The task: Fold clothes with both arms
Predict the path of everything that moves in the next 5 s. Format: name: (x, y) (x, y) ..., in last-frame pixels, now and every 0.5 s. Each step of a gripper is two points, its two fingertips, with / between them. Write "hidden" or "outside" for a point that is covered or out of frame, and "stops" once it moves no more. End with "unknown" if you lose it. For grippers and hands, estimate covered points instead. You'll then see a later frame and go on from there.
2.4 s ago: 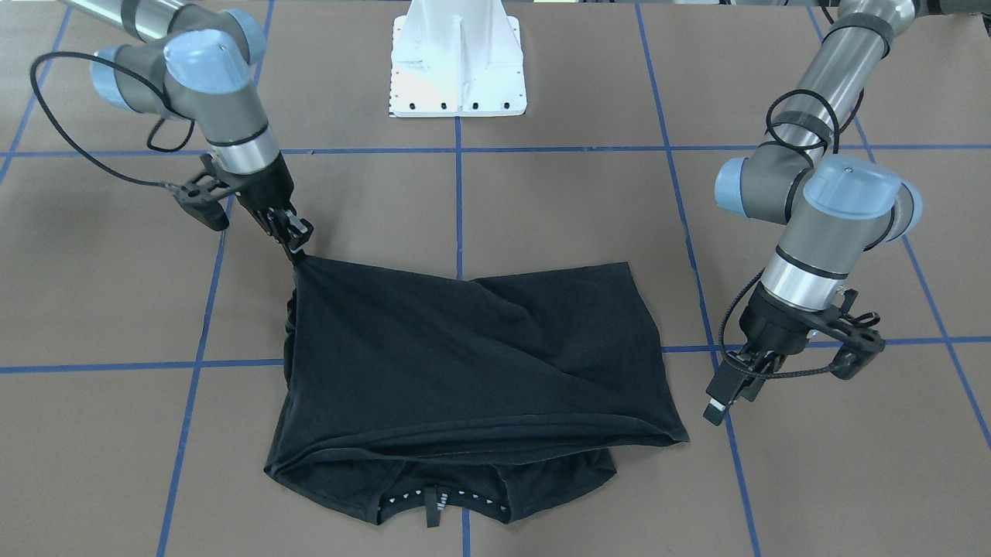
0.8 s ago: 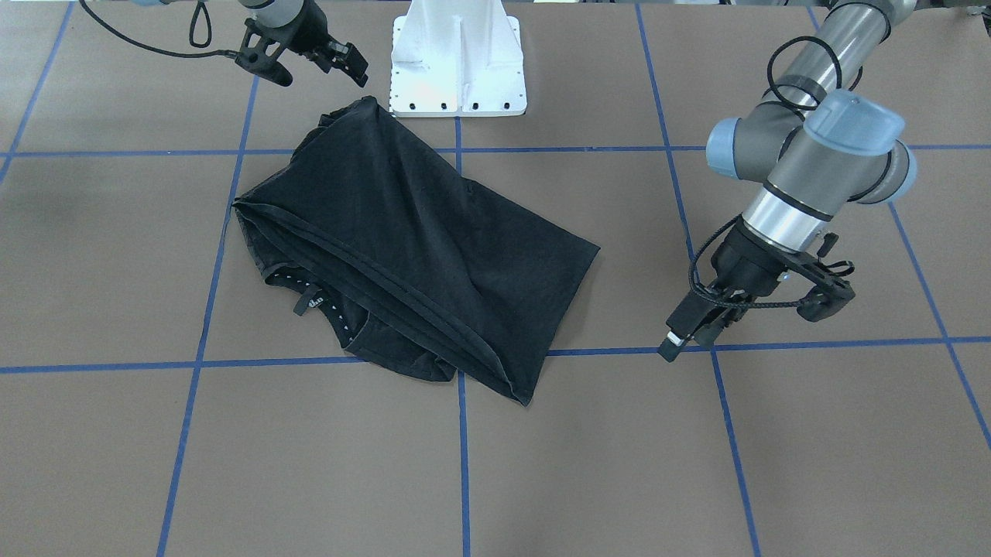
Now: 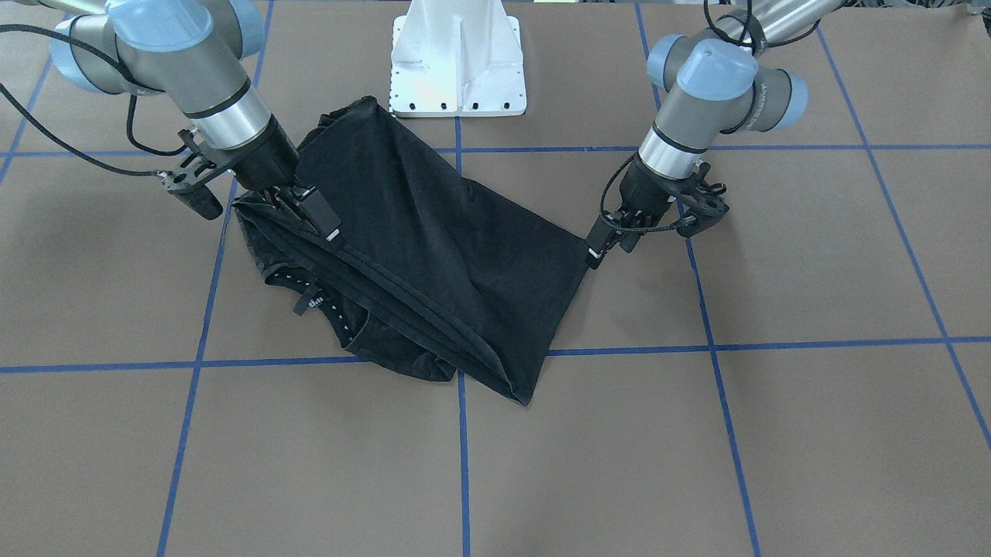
black t-shirt: (413, 254) (413, 254) (414, 254) (416, 256) (418, 258) (425, 278) (434, 313) (444, 348) (449, 367) stops
robot's left gripper: (623, 254)/(591, 268) (608, 244)/(579, 257) (605, 249)/(578, 262) (599, 257)/(586, 264) (588, 261)/(588, 261) (599, 328)/(598, 329) (580, 445)/(579, 445) (561, 504)/(558, 504) (592, 482)/(543, 486) (637, 417)/(584, 416) (684, 358)/(637, 353)
robot's right gripper: (339, 246)/(304, 225) (332, 273)/(297, 250) (329, 279)/(294, 255) (328, 280)/(293, 256) (330, 282)/(296, 258) (330, 284)/(296, 260) (329, 286)/(295, 262) (328, 288)/(294, 263) (362, 272)/(325, 252) (415, 236)/(372, 229) (407, 219)/(375, 230)

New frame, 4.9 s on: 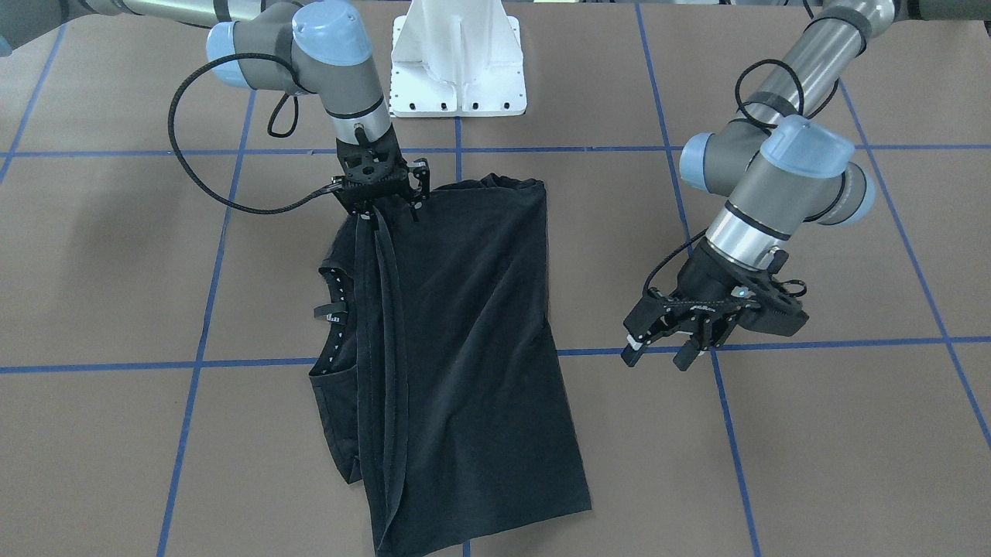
black t-shirt: (449, 367) (449, 367) (449, 367) (449, 367) (449, 367) (448, 364) (443, 356) (440, 351) stops
robot's left gripper: (675, 370)/(626, 365) (692, 351)/(645, 346) (691, 351)/(644, 346) (691, 352)/(645, 346) (693, 352)/(646, 345) (691, 350)/(644, 344) stops
robot's right gripper: (414, 220)/(378, 228) (395, 220)/(374, 231) (391, 220)/(376, 229) (388, 222)/(376, 228) (379, 227)/(379, 227) (359, 217)/(359, 217) (362, 201)/(362, 201) (351, 195)/(351, 195) (365, 188)/(349, 189) (381, 193)/(349, 187) (372, 204)/(349, 192)

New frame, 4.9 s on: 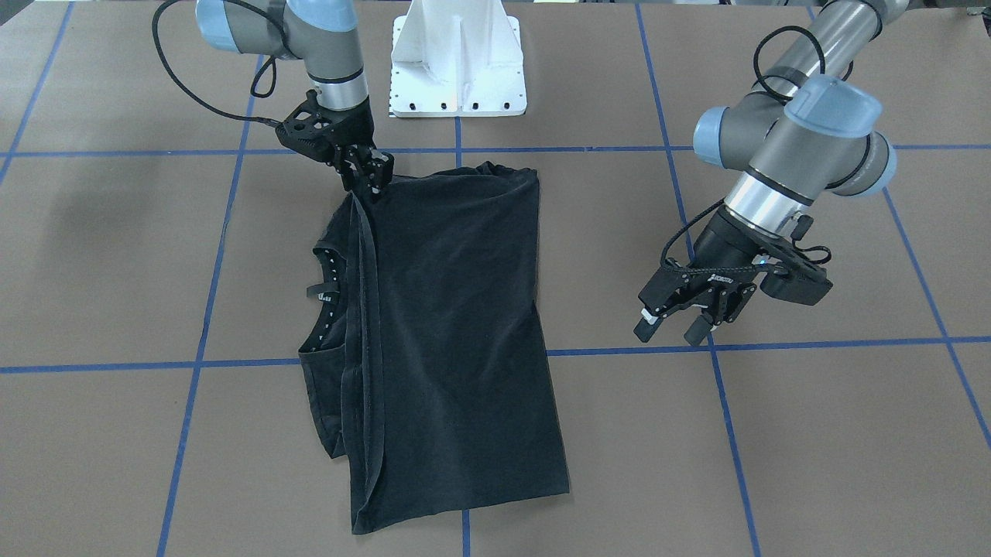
robot's left gripper: (687, 345)/(641, 339) (687, 344)/(640, 339) (686, 344)/(639, 338) (686, 343)/(640, 338) (686, 342)/(640, 336) (687, 341)/(640, 334) (686, 340)/(639, 333) (669, 317)/(629, 314) (618, 226)/(585, 223) (590, 189)/(558, 189) (583, 176)/(551, 178)

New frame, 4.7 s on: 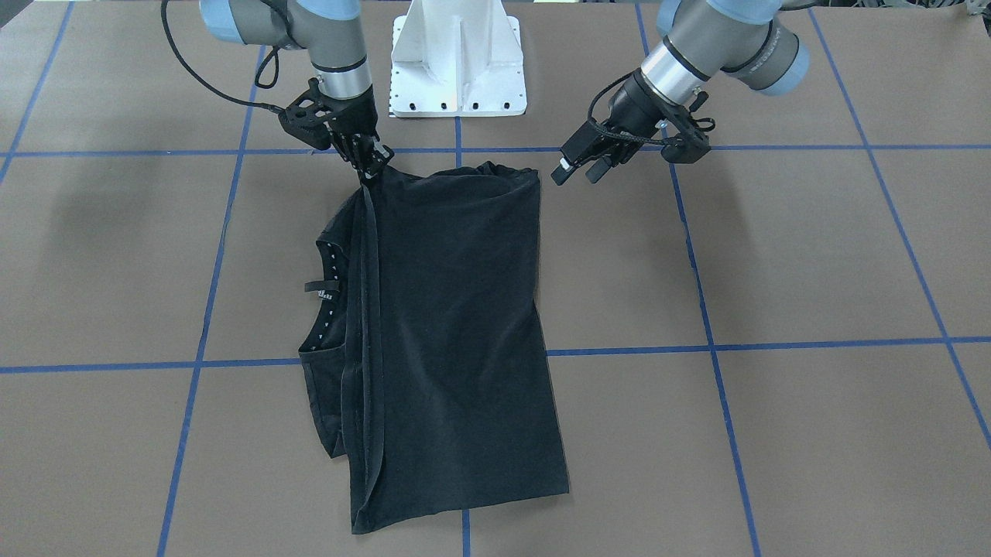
black t-shirt: (437, 347) (437, 347) (437, 347) (437, 347) (437, 347) (437, 347) (437, 345) (439, 343) (441, 333) (444, 298) (448, 263)
robot's left gripper: (587, 182)/(555, 182) (569, 166)/(540, 171) (543, 170)/(524, 176) (543, 182)/(525, 189) (543, 183)/(526, 190) (540, 178)/(523, 185) (538, 174)/(523, 181) (530, 175)/(529, 176) (540, 152)/(540, 152) (530, 109)/(530, 109) (525, 68)/(524, 68)
robot's right gripper: (369, 188)/(368, 187) (371, 187)/(370, 186) (372, 186)/(371, 186) (372, 186)/(371, 185) (373, 186)/(372, 185) (373, 186)/(372, 185) (374, 186)/(373, 185) (374, 185)/(373, 185) (375, 180)/(373, 179) (370, 155)/(368, 154) (364, 125)/(363, 124)

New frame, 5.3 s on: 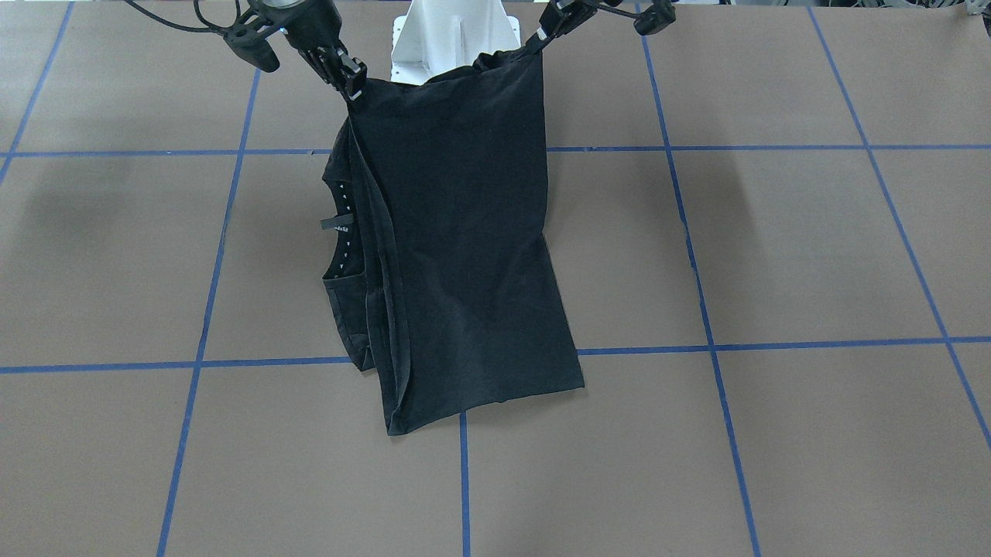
black t-shirt: (451, 243) (456, 276) (462, 308) (464, 327) (462, 330) stops
robot's left gripper: (528, 54)/(528, 54) (537, 131)/(537, 131) (566, 231)/(566, 231) (585, 304)/(585, 304) (631, 391)/(617, 400) (678, 401)/(642, 420) (701, 371)/(658, 374) (814, 349)/(759, 334) (970, 323)/(903, 302) outside/(989, 240) outside
robot's right gripper: (361, 112)/(359, 112) (343, 190)/(342, 189) (357, 284)/(356, 283) (380, 354)/(379, 353) (374, 443)/(357, 425) (350, 478)/(304, 439) (262, 452)/(210, 426) (95, 423)/(29, 414) outside outside outside

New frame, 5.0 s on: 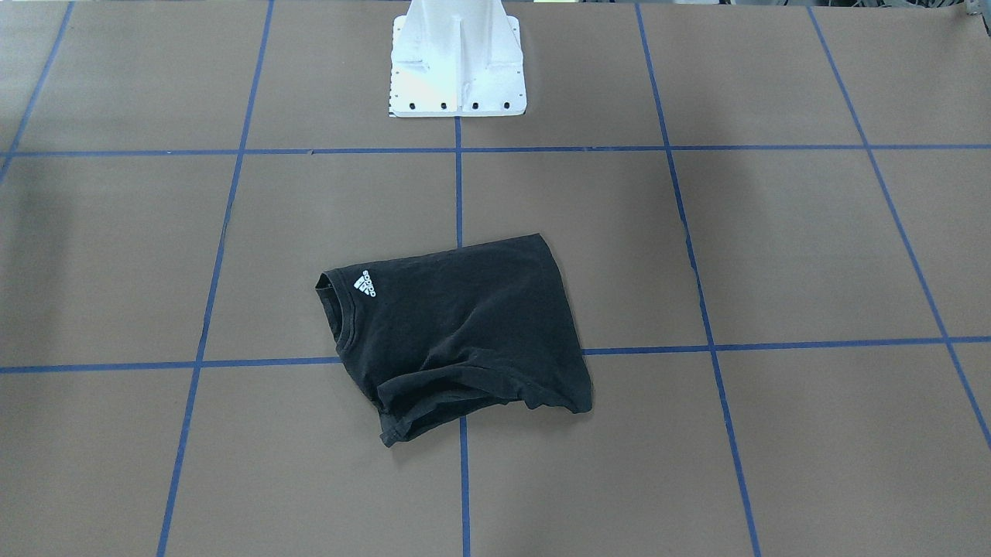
robot's left gripper: outside outside outside outside outside/(984, 140) stops

